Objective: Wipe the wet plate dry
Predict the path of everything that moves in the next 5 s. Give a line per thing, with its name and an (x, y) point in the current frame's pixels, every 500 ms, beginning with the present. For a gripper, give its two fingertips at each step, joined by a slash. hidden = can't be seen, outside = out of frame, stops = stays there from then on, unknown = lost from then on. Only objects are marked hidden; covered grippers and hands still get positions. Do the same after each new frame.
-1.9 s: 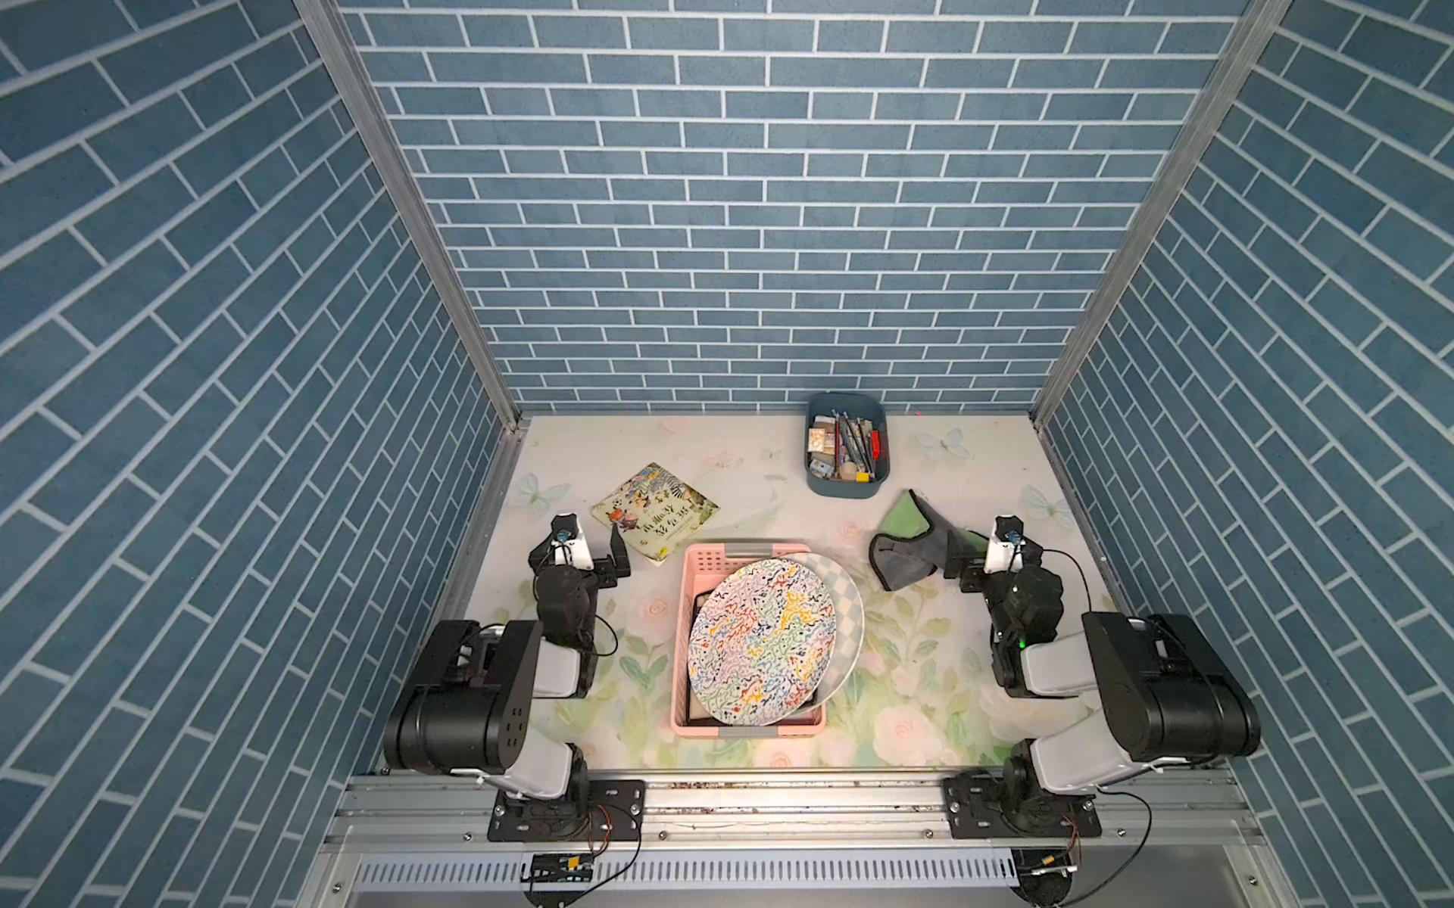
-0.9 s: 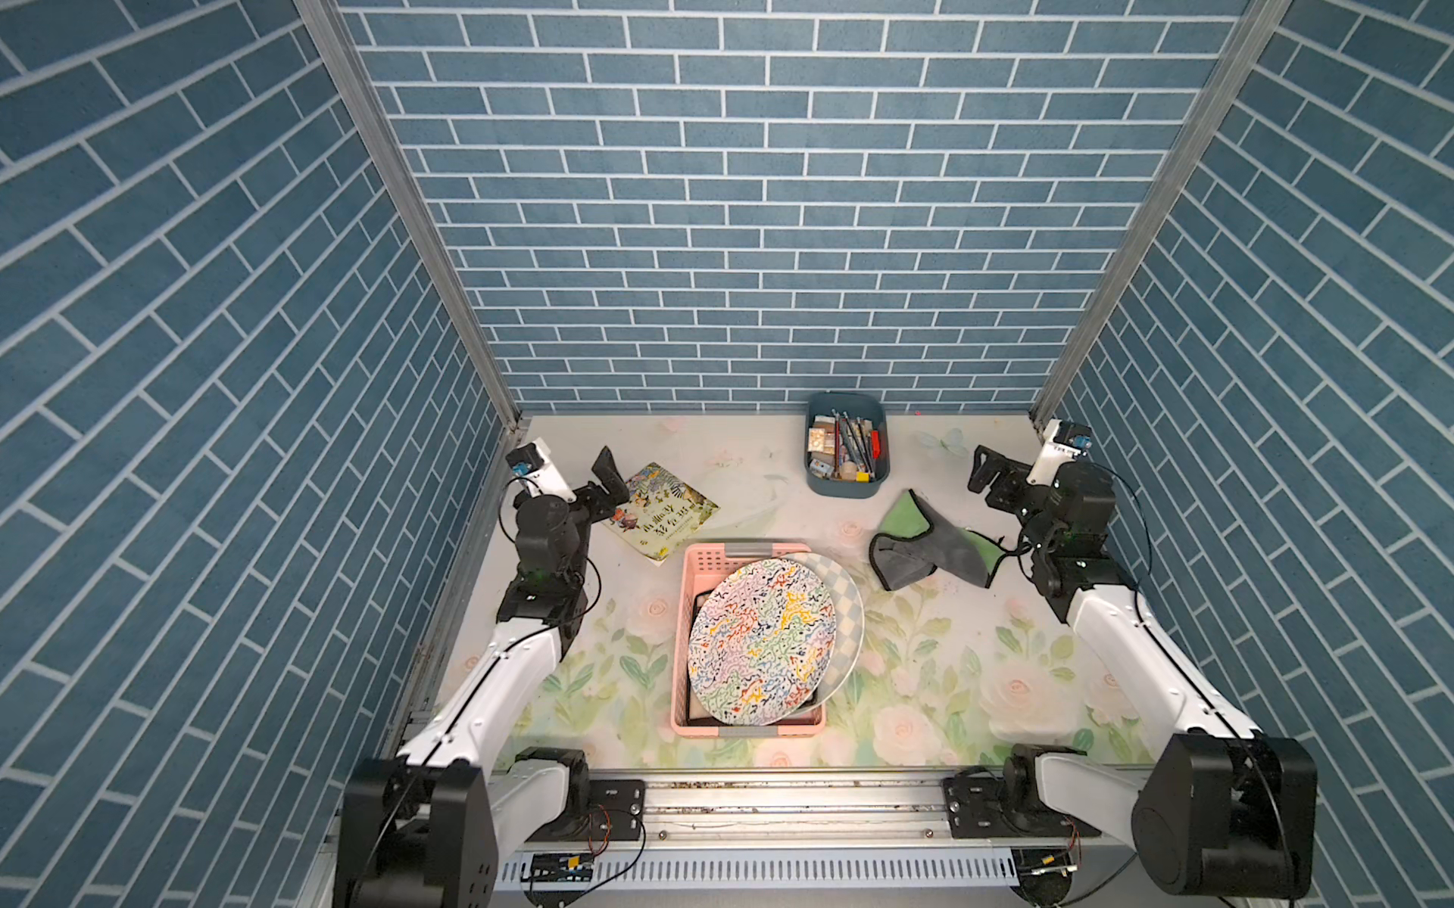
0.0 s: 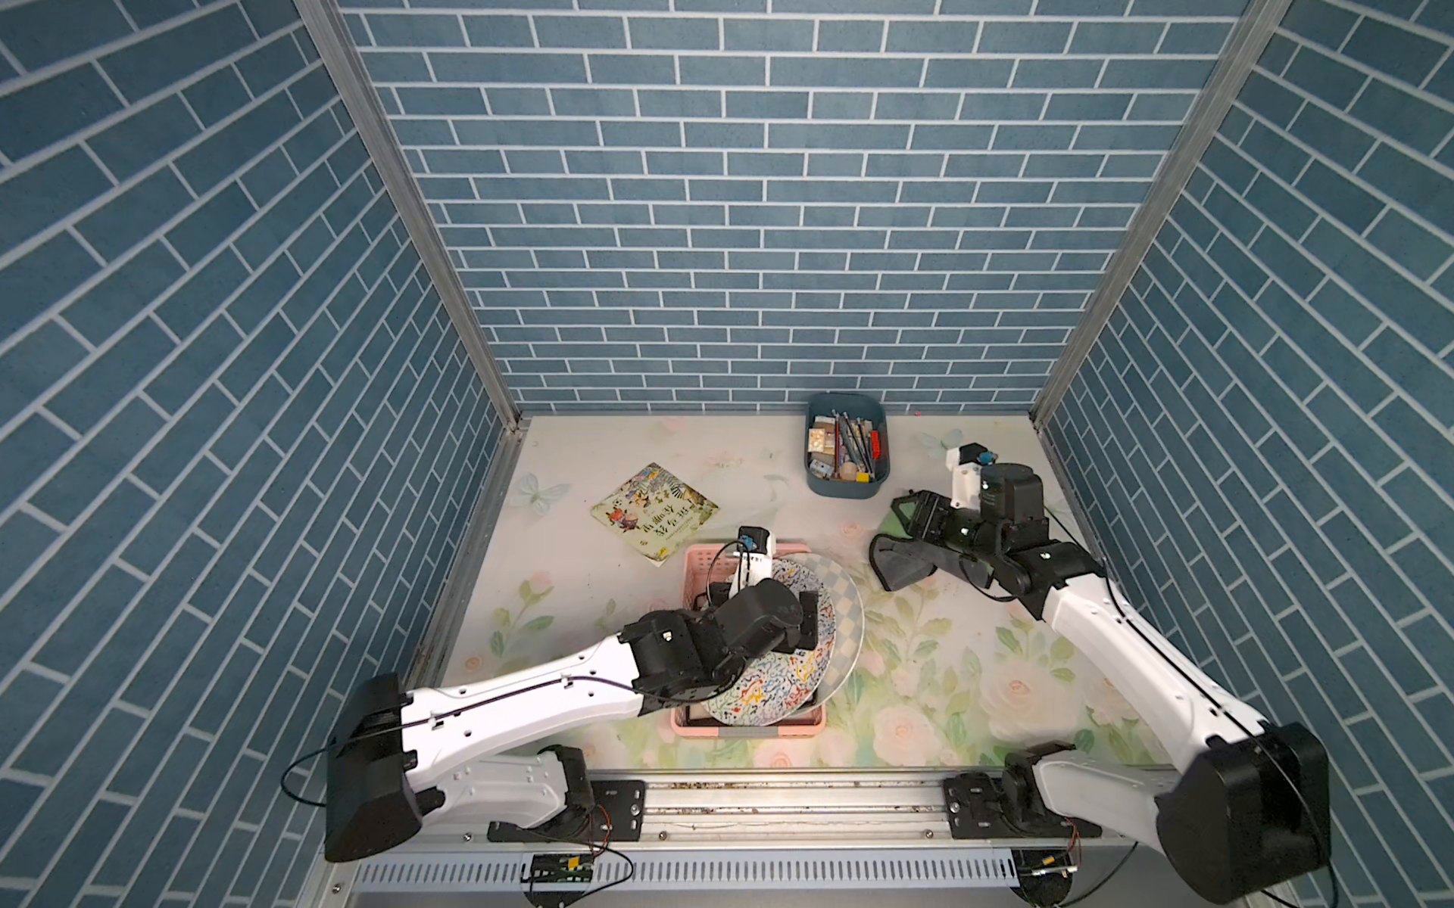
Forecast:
round multicoloured squiggle plate: (763, 640) (763, 640) (757, 639) (825, 528) (1065, 461) (1070, 496) (1078, 503) (963, 425) (906, 409) (834, 402) (843, 400)
grey and green cloth: (931, 545) (931, 545) (931, 545) (931, 545) (931, 545) (936, 545) (935, 538) (900, 345) (895, 449) (861, 411) (807, 409)
robot's left gripper: (751, 588)/(815, 595) (700, 561)/(763, 556) (696, 563)/(758, 558) (708, 541)/(770, 536) (880, 480)/(946, 495) (892, 538)/(941, 560) (920, 539)/(925, 542) (856, 323)/(866, 324) (868, 481)/(876, 483) (828, 424)/(836, 424) (774, 423)/(782, 422)
robot's right gripper: (896, 501)/(917, 509) (811, 596)/(835, 599) (796, 624)/(802, 625) (820, 564)/(822, 564) (1078, 483)/(1080, 485) (1100, 532)/(1102, 535) (1091, 531)/(1093, 534) (1001, 461)/(1001, 462) (936, 451)/(937, 452) (877, 432)/(878, 433) (882, 434)/(883, 435)

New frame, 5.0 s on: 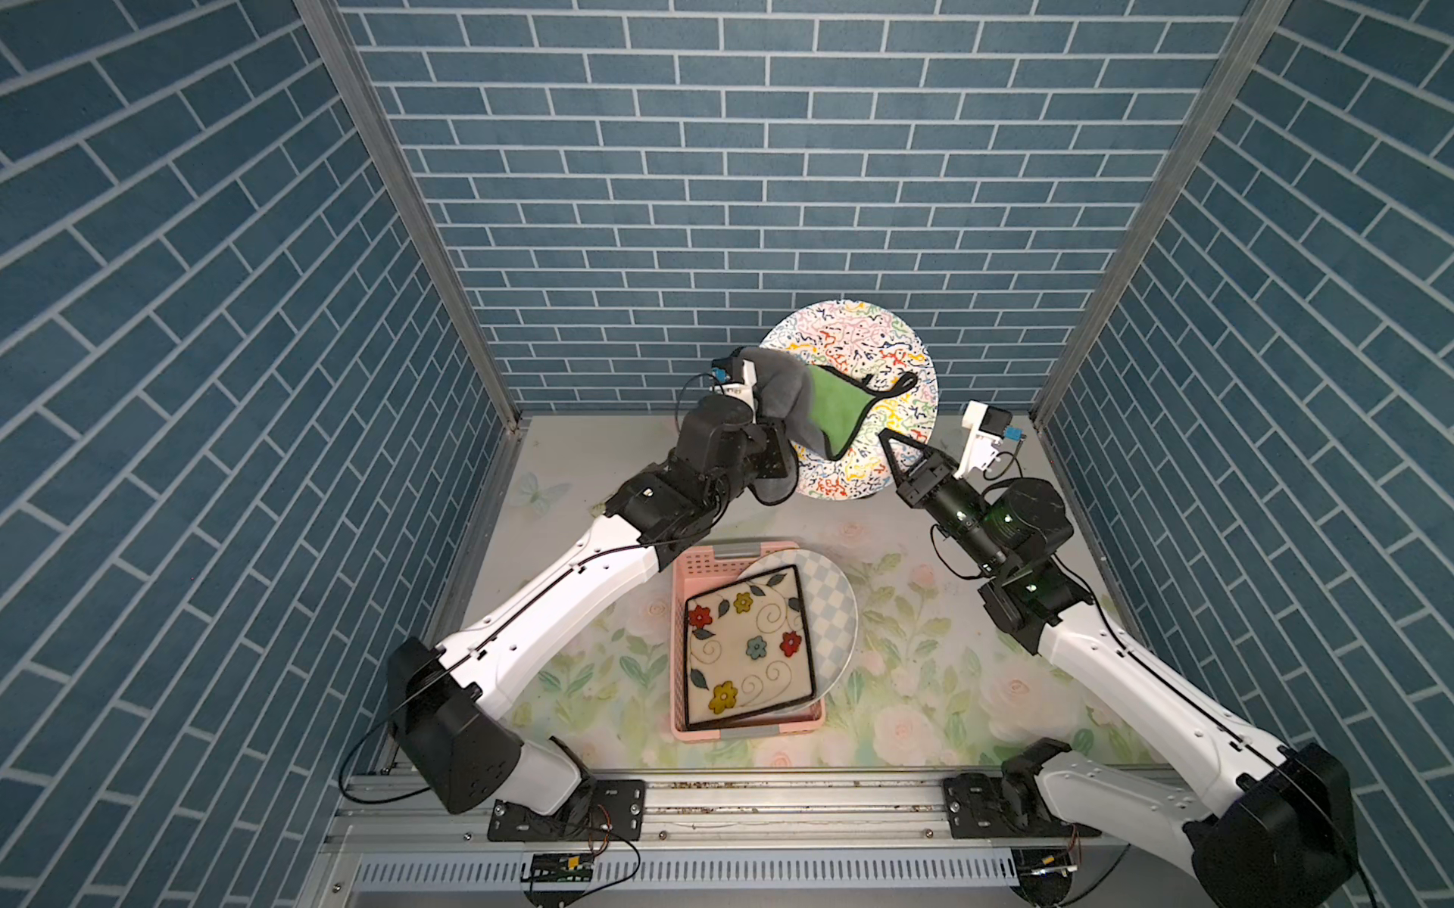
round multicoloured squiggle plate: (843, 400) (818, 429) (800, 440) (858, 376) (829, 386) (805, 418) (841, 399) (843, 389) (847, 392) (879, 380) (949, 316)
grey and green cloth: (807, 409) (822, 384) (861, 384) (855, 430) (812, 373) (823, 335) (866, 408) (829, 378) (825, 356) (839, 376) (790, 348)
robot's left gripper: (774, 423)/(782, 422) (789, 395)/(796, 395) (853, 393)/(862, 395) (838, 456)/(845, 459) (761, 377)/(769, 378) (774, 348)/(782, 349) (847, 425)/(854, 428) (833, 426)/(840, 428) (839, 334)/(847, 337) (839, 415)/(846, 418) (745, 351)/(749, 351)
robot's right gripper: (882, 434)/(883, 435) (861, 455)/(862, 456) (855, 459)/(856, 459) (909, 418)/(909, 418) (877, 418)/(877, 418) (860, 438)/(861, 439) (884, 429)/(884, 430) (904, 412)/(905, 412) (849, 446)/(849, 446) (900, 425)/(900, 426) (999, 376)/(997, 376)

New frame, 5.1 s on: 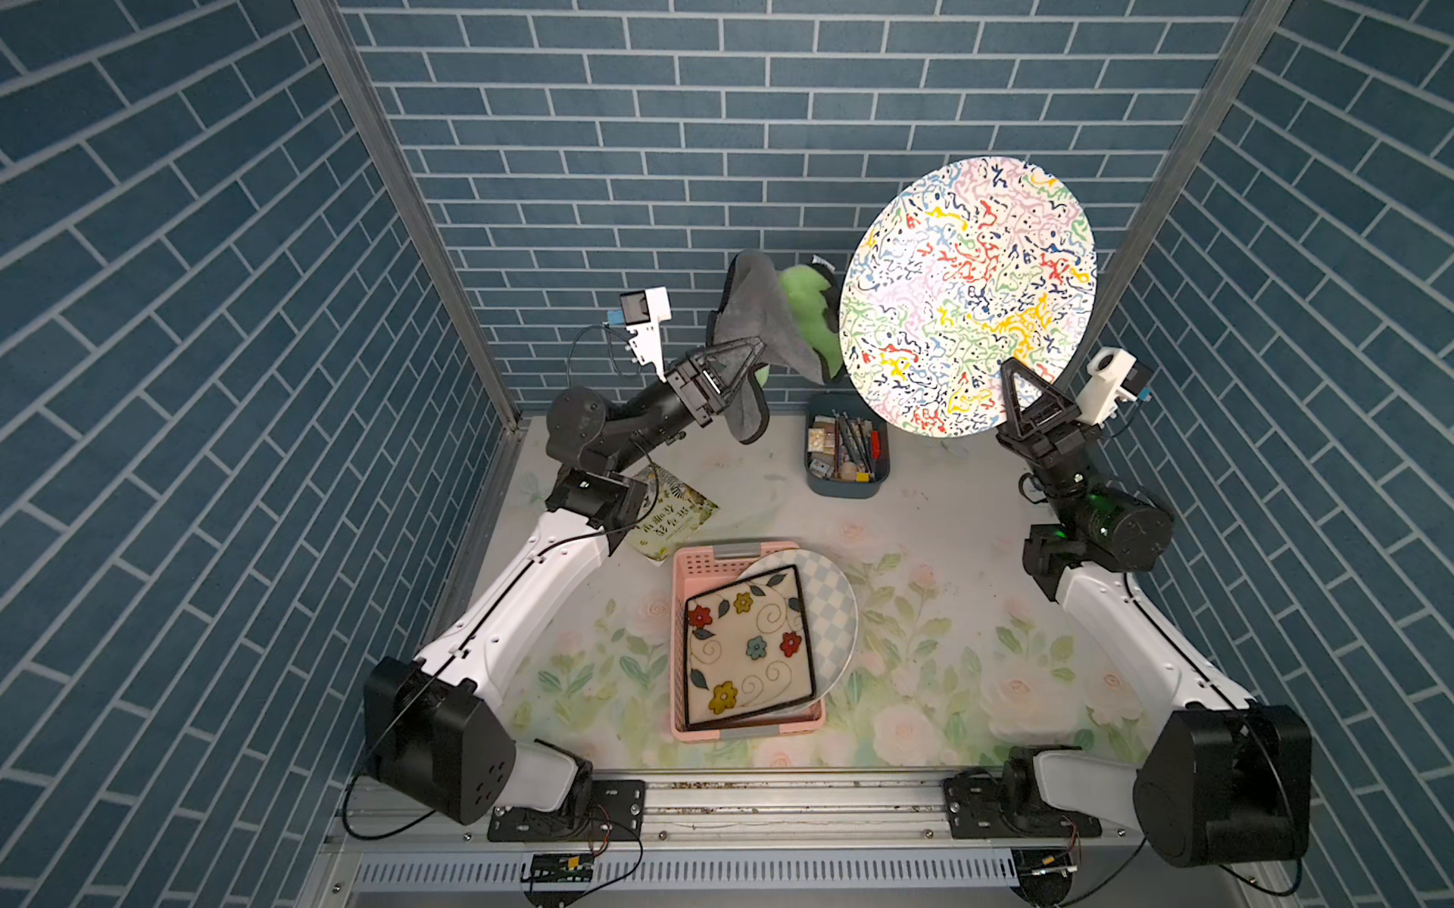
round multicoloured squiggle plate: (968, 297) (900, 311) (899, 289) (851, 333) (813, 342) (905, 238) (841, 301) (797, 360) (848, 354) (874, 376) (862, 346)
grey and green cloth: (775, 329) hidden (838, 358) (821, 242) (808, 265) (831, 416) (758, 353) (749, 347) (775, 415) (741, 413) (748, 377)
robot's left gripper: (760, 340)/(761, 341) (840, 321)/(835, 323) (871, 348)/(866, 349) (857, 291)/(851, 293) (842, 282)/(837, 284) (836, 409)/(835, 409) (755, 336)/(763, 334) (790, 319)/(799, 319) (747, 386)/(755, 386) (743, 409)/(750, 408) (752, 343)/(750, 340)
robot's right gripper: (998, 374)/(996, 373) (918, 404)/(915, 402) (978, 334)/(975, 332) (916, 381)/(913, 379) (869, 398)/(866, 396) (947, 316)/(945, 315) (901, 348)/(901, 347) (808, 413)/(809, 413) (839, 396)/(840, 395) (909, 416)/(910, 417) (908, 406)/(906, 406)

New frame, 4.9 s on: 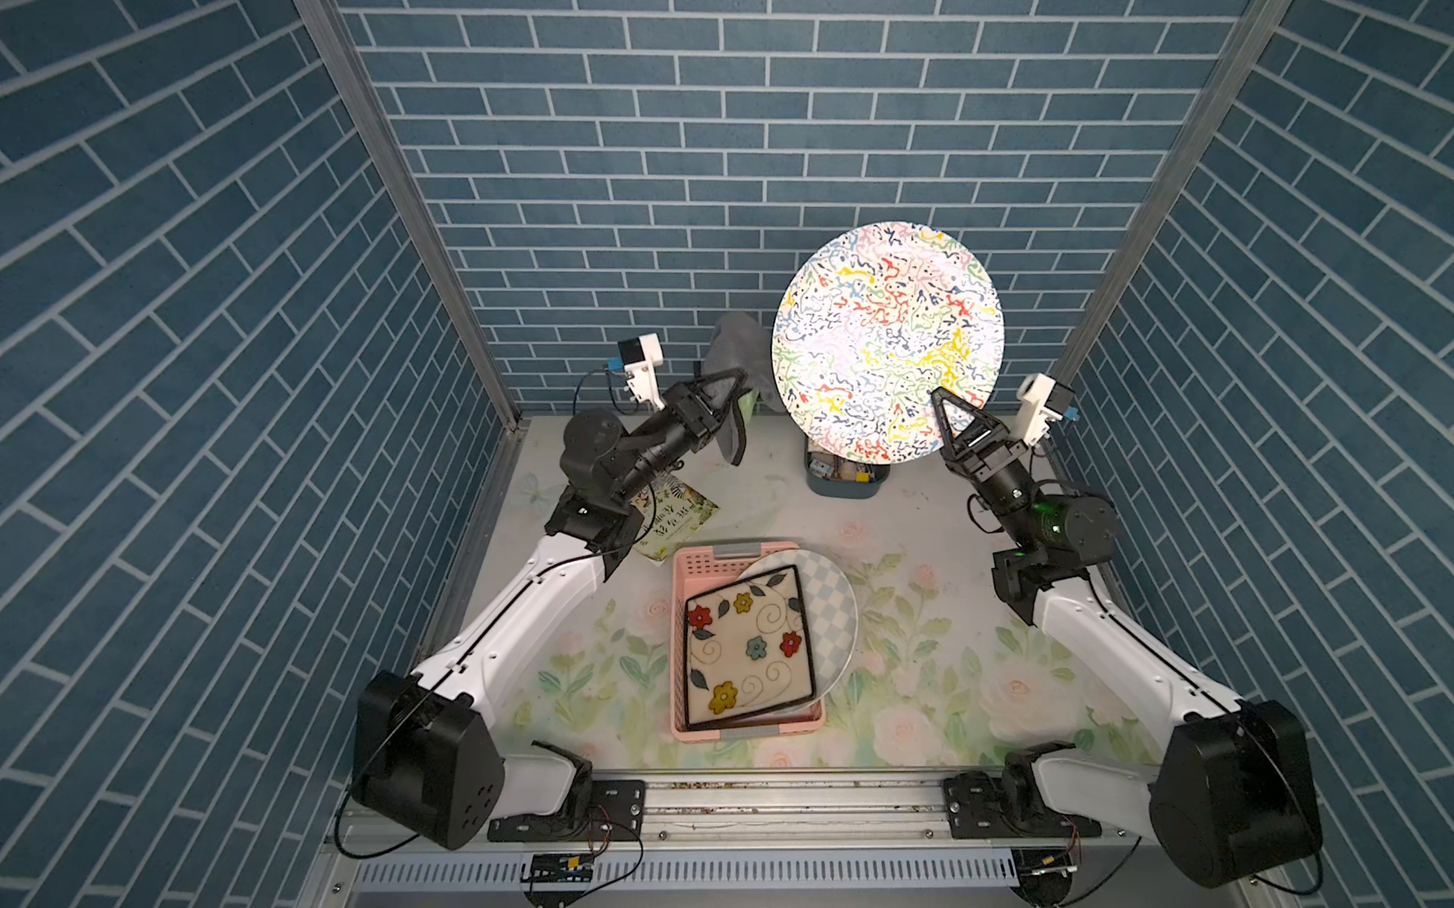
round multicoloured squiggle plate: (888, 343) (790, 353) (777, 353) (861, 309) (950, 411) (928, 539) (890, 575) stops
grey and green cloth: (748, 377) hidden (772, 261) (774, 343) (696, 379) (686, 402) (695, 421) (668, 451) (660, 464) (662, 471) (689, 480)
robot's left gripper: (742, 375)/(744, 372) (796, 332)/(790, 330) (760, 280)/(754, 279) (813, 369)/(810, 367) (671, 368)/(678, 367) (698, 412)/(706, 412) (703, 423)/(710, 423) (678, 443)/(686, 441) (666, 471)/(674, 470) (669, 476)/(677, 474) (690, 482)/(698, 481)
robot's right gripper: (933, 400)/(932, 400) (851, 407)/(848, 406) (884, 378)/(882, 377) (905, 350)/(902, 349) (1005, 463)/(1005, 465) (960, 577)/(961, 580) (920, 589)/(927, 600) (954, 549)/(978, 571) (805, 574)/(821, 574) (779, 629)/(803, 625) (781, 611)/(783, 612)

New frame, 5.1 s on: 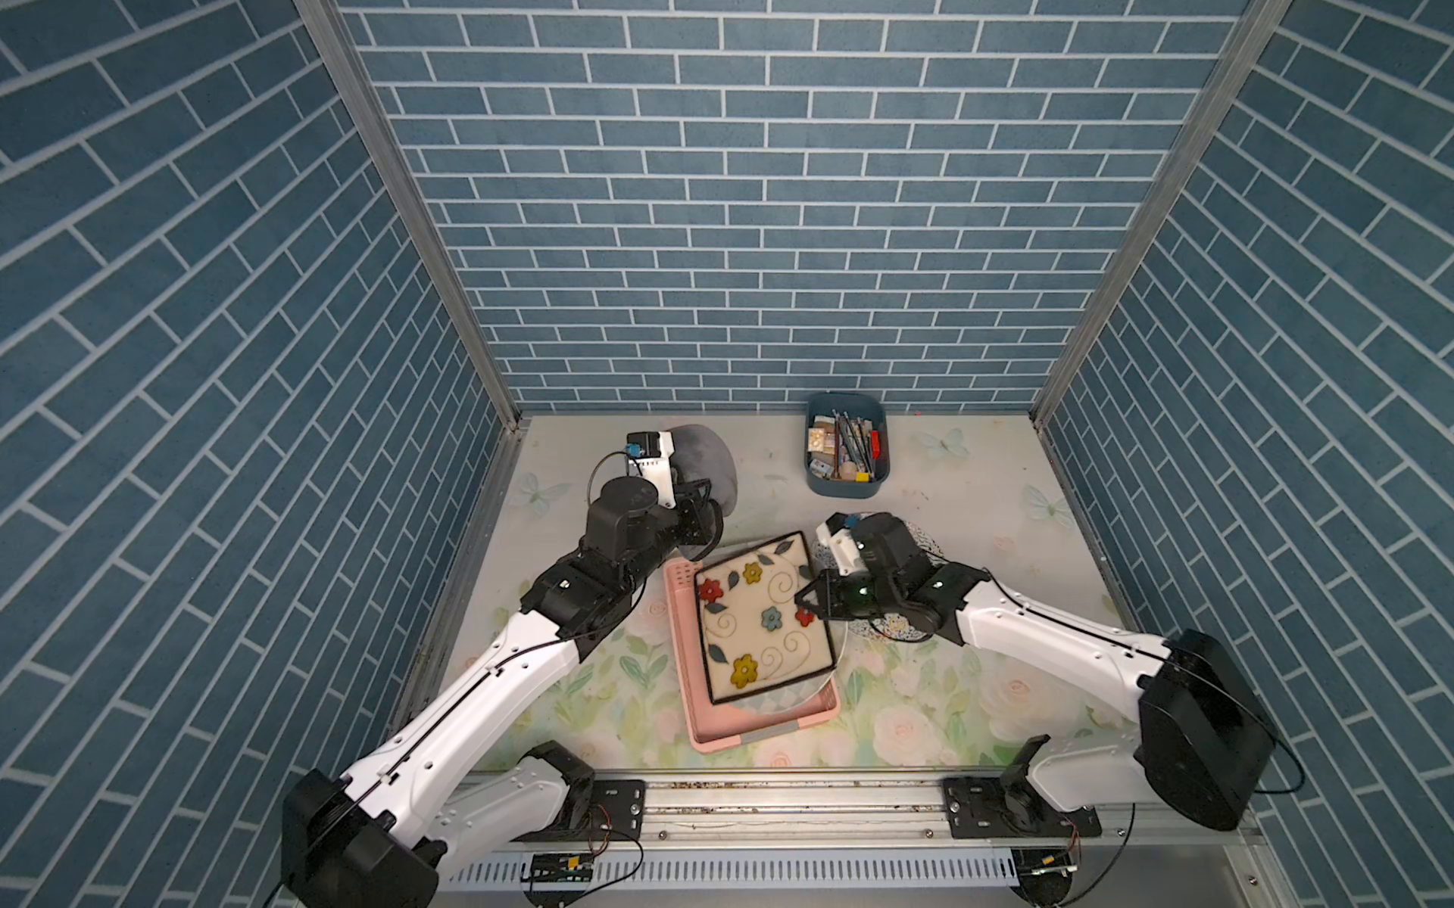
grey and green cloth: (697, 481) (745, 493) (825, 493) (832, 465) (793, 429) (843, 420) (854, 474) (820, 456) (799, 409) (797, 438) (749, 380)
square flower-patterned plate: (763, 617) (825, 472) (834, 456) (852, 418) (807, 465) (784, 481) (818, 478) (844, 465) (824, 475) (882, 435) (918, 366)
robot's left gripper: (703, 483)/(710, 483) (746, 501)/(753, 502) (825, 503)/(831, 505) (830, 475)/(837, 477) (791, 435)/(798, 436) (838, 431)/(845, 433) (846, 492)/(853, 495) (849, 493)/(855, 496) (776, 417)/(782, 417) (840, 473)/(846, 476) (743, 378)/(742, 380)
robot's right gripper: (797, 593)/(800, 594) (867, 475)/(870, 476) (878, 460)/(879, 462) (890, 437)/(891, 438) (852, 466)/(854, 467) (834, 480)/(835, 480) (873, 469)/(875, 470) (900, 461)/(902, 461) (878, 471)/(880, 471) (916, 449)/(917, 450) (975, 392)/(973, 392)

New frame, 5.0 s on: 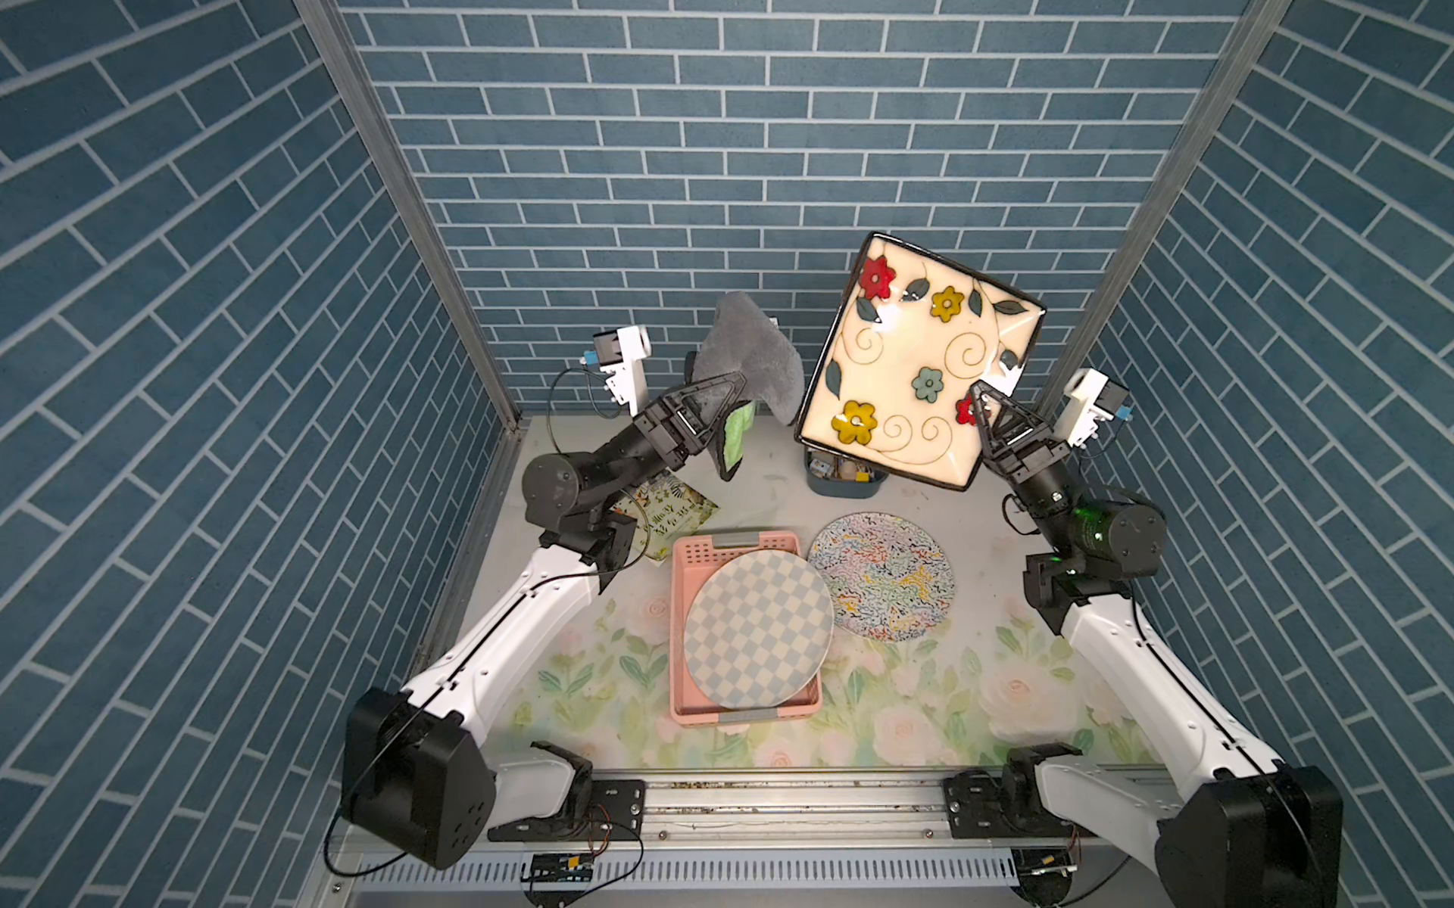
grey and green cloth: (745, 375) (769, 361) (784, 379) hidden (775, 359) (777, 402) (784, 390) (835, 399) (800, 437) (722, 391) (755, 341)
square flower-patterned plate: (920, 361) (847, 381) (866, 336) (824, 378) (819, 381) (872, 313) (790, 389) (777, 413) (819, 391) (822, 404) (794, 419)
robot's left gripper: (743, 376)/(742, 378) (791, 363)/(786, 365) (774, 342)/(768, 343) (804, 361)/(798, 361) (803, 378)/(797, 378) (780, 411)/(781, 412) (739, 392)/(747, 391) (811, 429)/(819, 432) (849, 466)/(856, 469) (680, 401)/(686, 399) (741, 343)/(737, 342)
robot's right gripper: (972, 393)/(970, 393) (890, 397)/(887, 395) (916, 371)/(914, 369) (908, 365)/(906, 363) (867, 373)/(865, 370) (919, 341)/(919, 342) (849, 390)/(851, 390) (857, 395)/(858, 395) (881, 375)/(883, 375) (884, 421)/(884, 422) (871, 407)/(870, 405)

